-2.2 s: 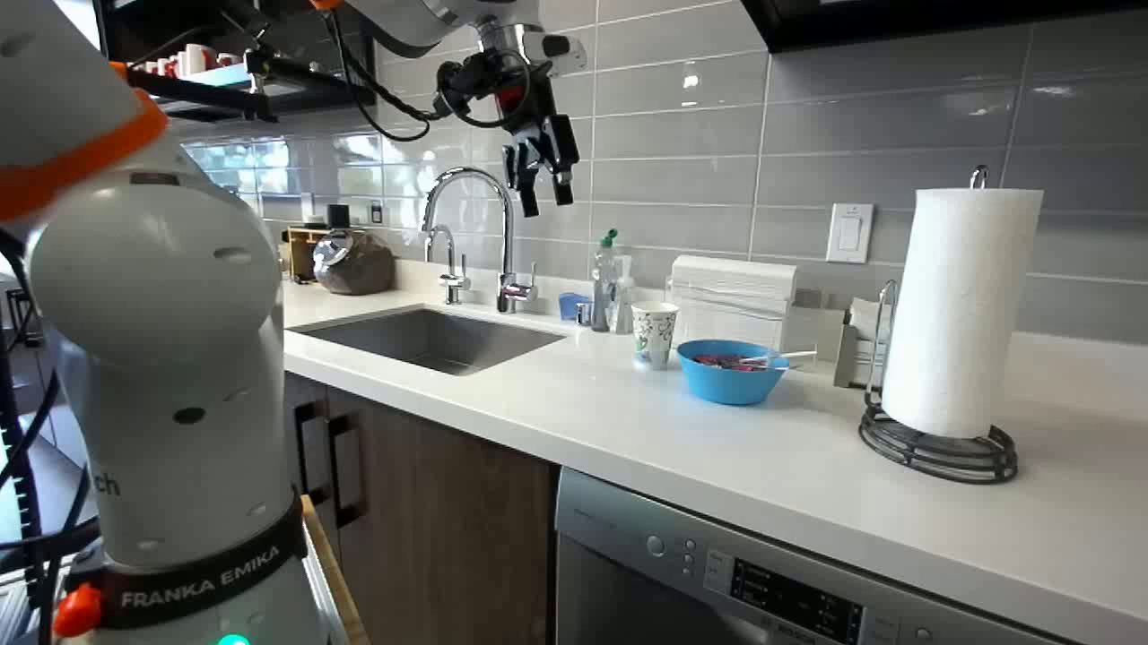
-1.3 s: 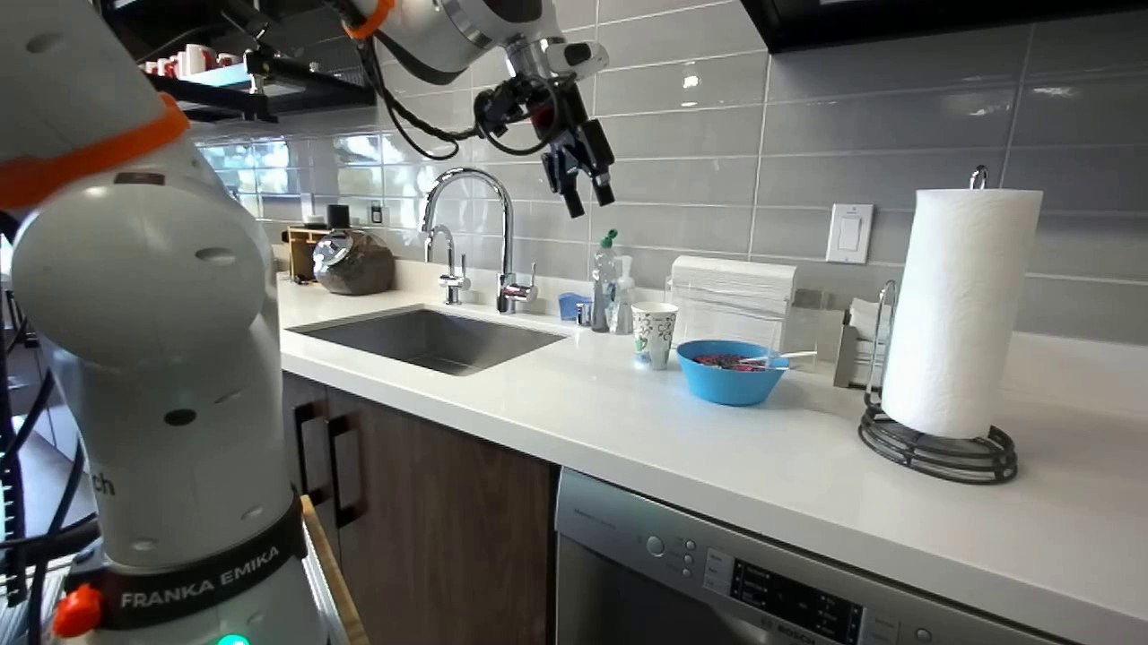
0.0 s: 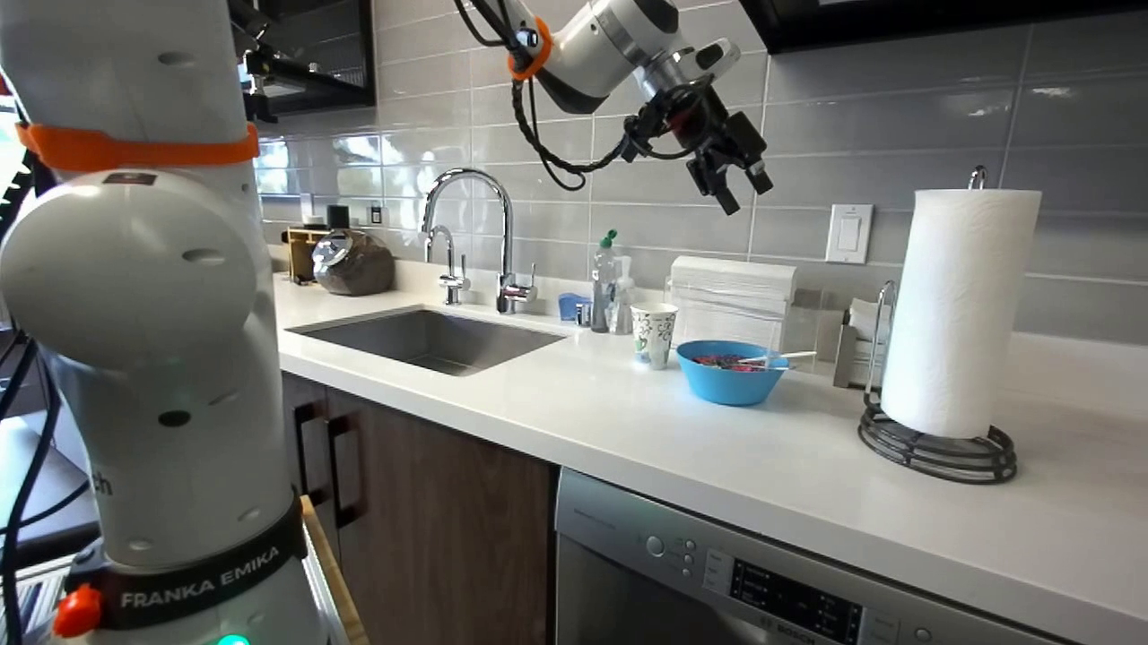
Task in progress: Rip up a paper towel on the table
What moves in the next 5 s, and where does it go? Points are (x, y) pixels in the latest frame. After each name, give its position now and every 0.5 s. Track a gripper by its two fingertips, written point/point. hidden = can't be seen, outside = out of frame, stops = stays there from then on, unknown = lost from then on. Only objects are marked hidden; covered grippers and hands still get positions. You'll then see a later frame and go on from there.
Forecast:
white paper towel sheet: (929, 308) (929, 308) (929, 308) (929, 308) (929, 308) (929, 308) (926, 308) (923, 308) (911, 301) (898, 293) (893, 292)
gripper: (768, 189)/(737, 210) (830, 172)/(793, 200) (865, 157)/(827, 196) (884, 146)/(841, 190) (919, 152)/(871, 204) (934, 174)/(883, 225) (938, 209)/(911, 232) (923, 229)/(922, 229) (883, 254)/(883, 254) (860, 256)/(860, 256) (845, 271)/(845, 271)

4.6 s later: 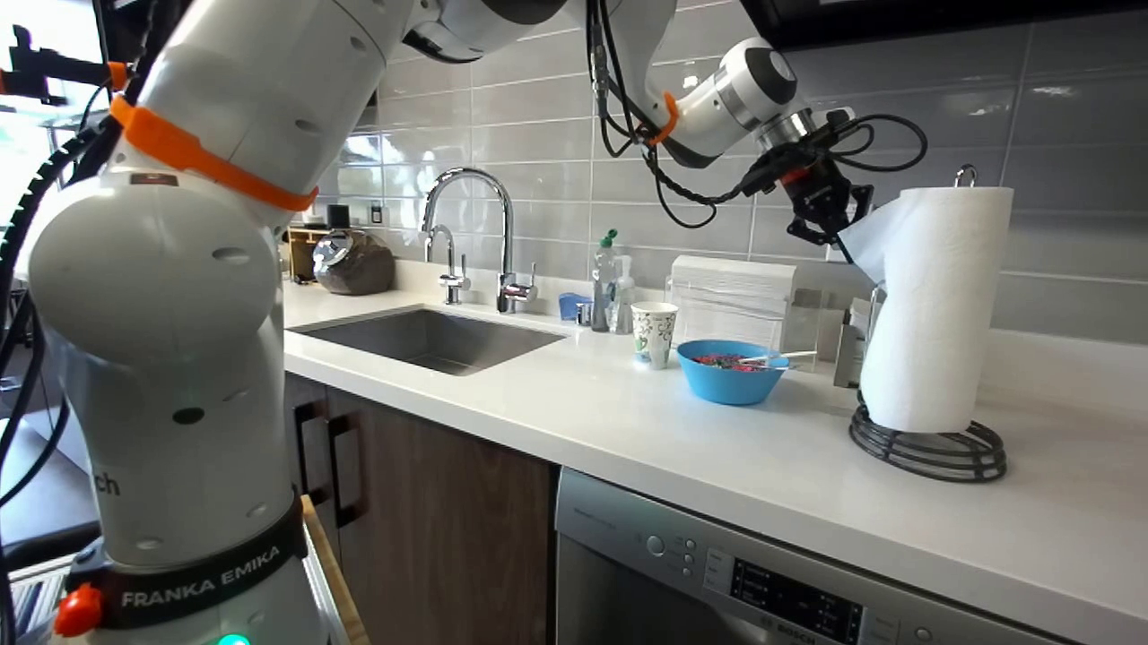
white paper towel sheet: (895, 292) (892, 292) (889, 292) (883, 295) (877, 297) (872, 299) (880, 295) (887, 292) (894, 290) (902, 289) (897, 297)
paper towel roll on black wire holder: (935, 326) (931, 326) (925, 326) (911, 324) (896, 322) (884, 321) stops
gripper: (858, 258)/(858, 259) (845, 271)/(845, 271) (844, 257)/(844, 257) (846, 257)/(845, 257) (859, 258)/(859, 258) (876, 255)/(876, 255) (892, 241)/(892, 242) (894, 233)/(894, 233) (886, 229)/(887, 229) (897, 210)/(897, 210) (895, 224)/(895, 224)

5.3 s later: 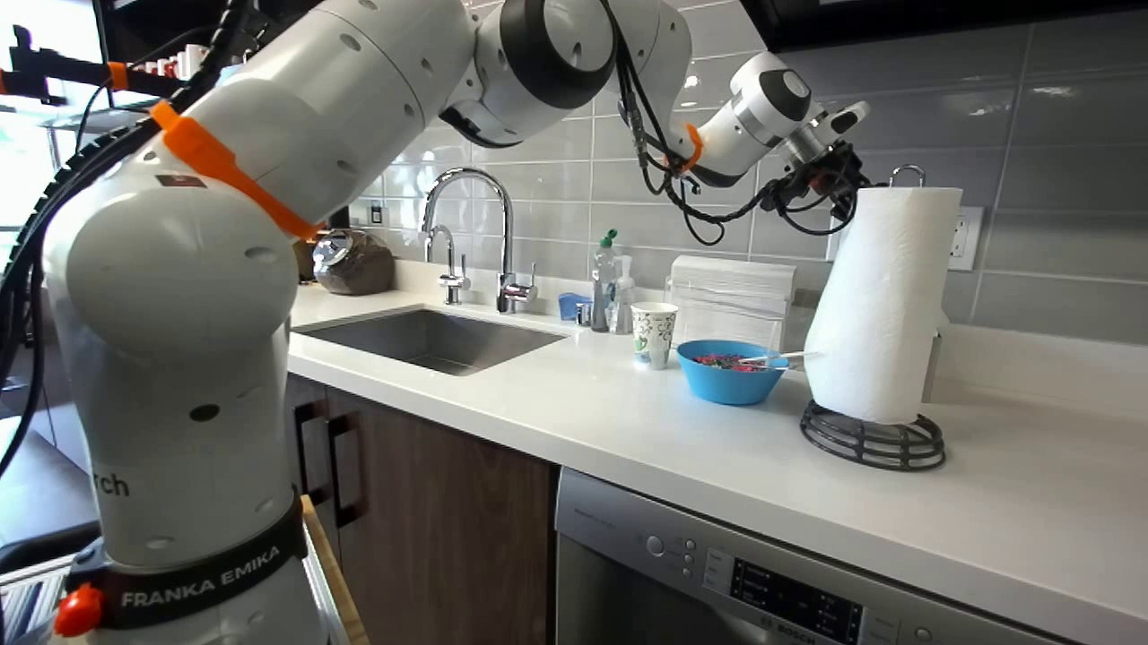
white paper towel sheet: (892, 305) (881, 312) (879, 317) (881, 321) (883, 326) (886, 335) (887, 346) (883, 359) (879, 353) (867, 330) (852, 314)
paper towel roll on black wire holder: (884, 321) (890, 321) (900, 319) (910, 319) (915, 321) (916, 323) (920, 327) stops
gripper: (894, 239)/(894, 239) (873, 268)/(873, 268) (870, 283)/(869, 283) (872, 299)/(872, 300) (877, 319)/(876, 319) (889, 337)/(888, 337) (884, 362)/(884, 363) (872, 382)/(871, 383) (861, 378)/(860, 378) (846, 317)/(845, 317) (828, 287)/(828, 287)

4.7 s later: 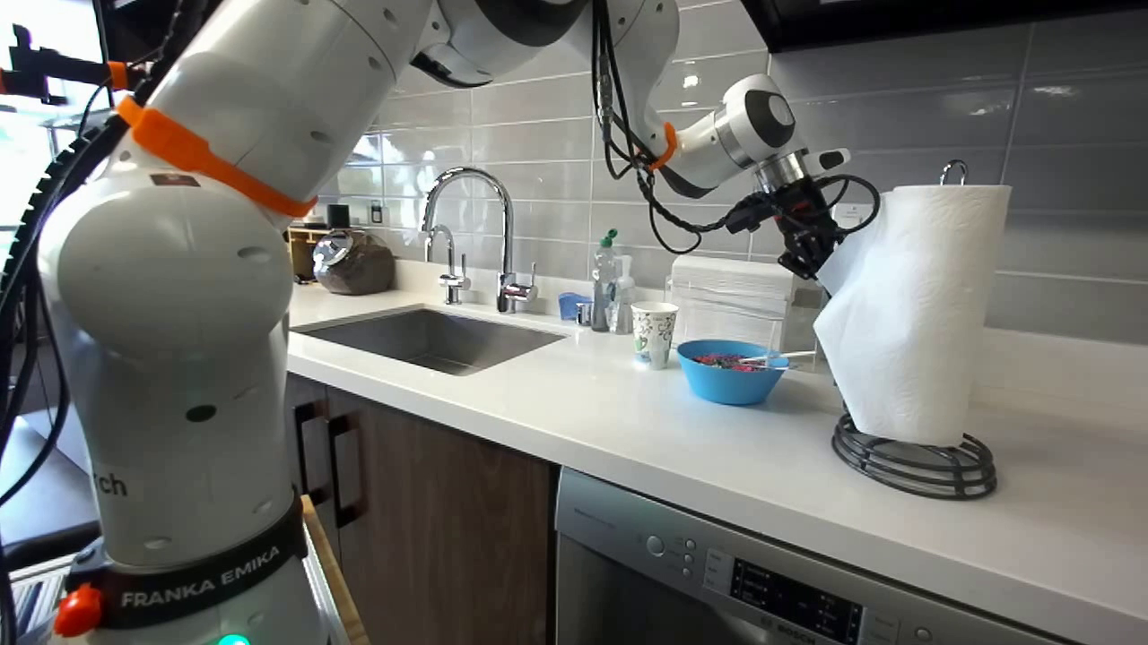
white paper towel sheet: (859, 317) (846, 312) (834, 309) (817, 303) (806, 304) (794, 305) (777, 299) (778, 259) (773, 220) (716, 227) (664, 234)
gripper: (840, 296)/(839, 297) (817, 287)/(817, 287) (796, 287)/(796, 287) (782, 280)/(781, 280) (765, 274)/(764, 274) (751, 265)/(751, 265) (759, 243)/(758, 243) (777, 182)/(776, 182) (786, 138)/(786, 138) (733, 142)/(733, 142) (692, 149)/(692, 150)

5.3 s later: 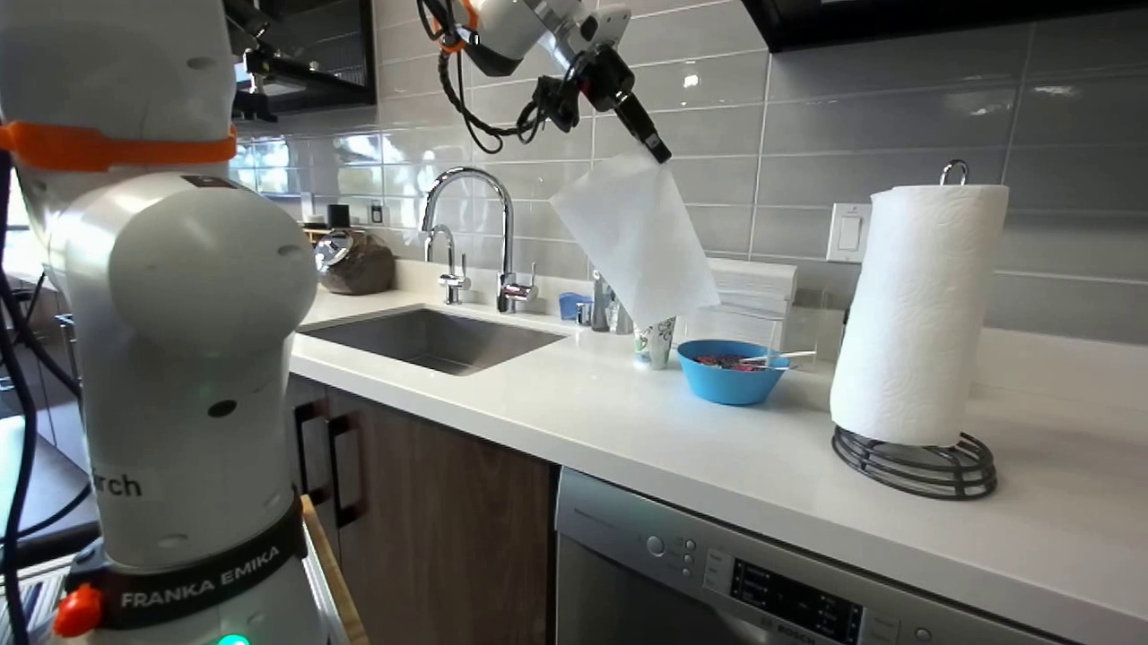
white paper towel sheet: (637, 240) (612, 250) (590, 268) (573, 279) (563, 276) (544, 292) (554, 284) (566, 275) (575, 270) (570, 294) (565, 317)
gripper: (669, 157)/(669, 157) (644, 158)/(644, 159) (630, 191)/(630, 191) (600, 200)/(600, 200) (598, 201)/(598, 202) (573, 229)/(573, 230) (575, 247)/(574, 247) (596, 235)/(595, 235) (605, 211)/(604, 211) (607, 264)/(607, 264) (604, 316)/(604, 316)

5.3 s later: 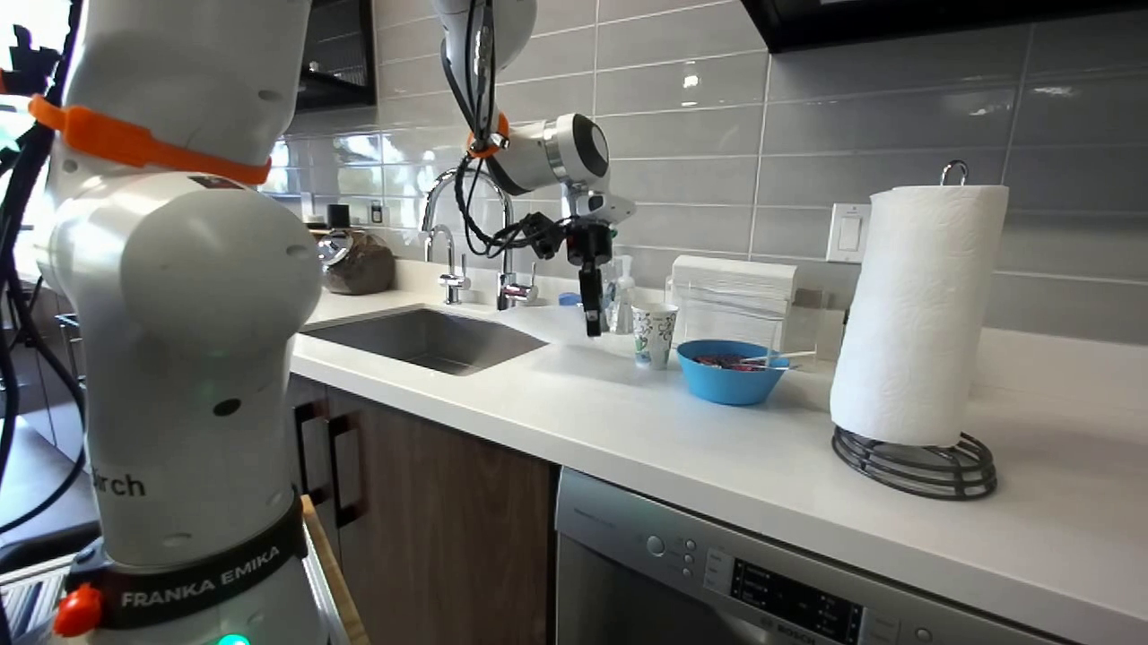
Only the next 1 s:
white paper towel sheet: (561, 333) (556, 364) (558, 371)
gripper: (597, 335)/(597, 335) (592, 356)/(592, 358) (581, 279)/(575, 294)

